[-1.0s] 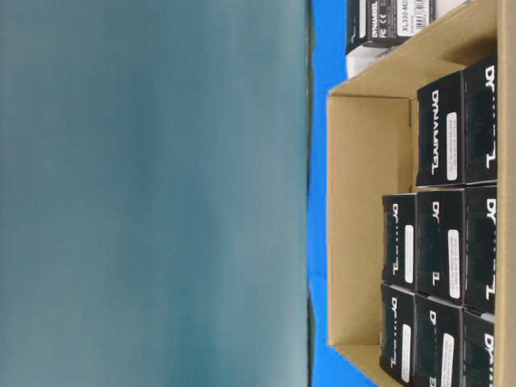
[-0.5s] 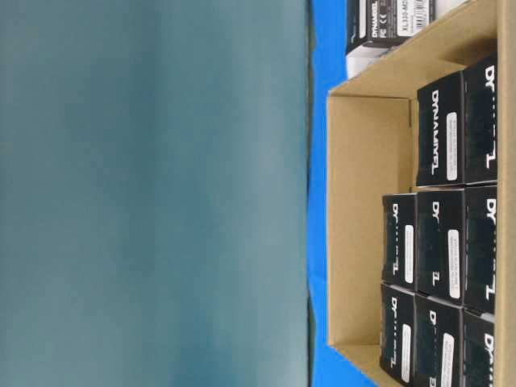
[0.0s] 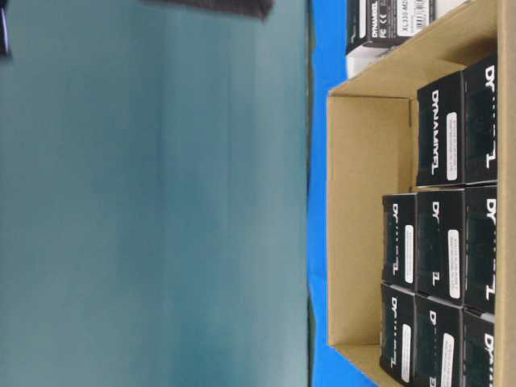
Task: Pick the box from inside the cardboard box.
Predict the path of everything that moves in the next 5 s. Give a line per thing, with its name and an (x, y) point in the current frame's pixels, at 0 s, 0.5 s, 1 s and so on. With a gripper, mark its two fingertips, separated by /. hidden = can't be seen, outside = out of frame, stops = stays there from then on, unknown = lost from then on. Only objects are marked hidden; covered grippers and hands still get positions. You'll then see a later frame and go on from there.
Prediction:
small black and white Dynamixel box: (421, 241) (421, 241) (421, 241) (421, 241) (421, 241) (421, 241) (421, 241) (412, 240) stops
black robot gripper: (270, 8)/(266, 5) (283, 103)/(280, 101) (297, 198)/(293, 198) (351, 235)/(345, 234) (371, 238)/(362, 237) (392, 242)/(379, 239) (412, 245)/(397, 242) (399, 244)/(385, 241) (385, 236)/(373, 234) (406, 245)/(390, 241) (423, 245)/(401, 236)

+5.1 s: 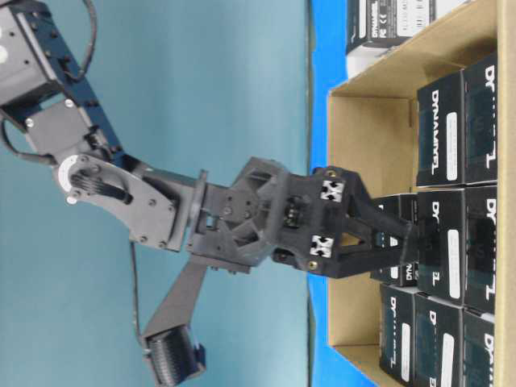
small black and white Dynamixel box: (410, 239) (408, 240) (297, 188) (190, 116) (208, 20) hidden hidden hidden hidden hidden hidden
black robot gripper: (427, 244)/(403, 235) (420, 246)/(400, 237) (299, 194)/(291, 189) (179, 143)/(181, 140) outside outside outside outside outside outside outside

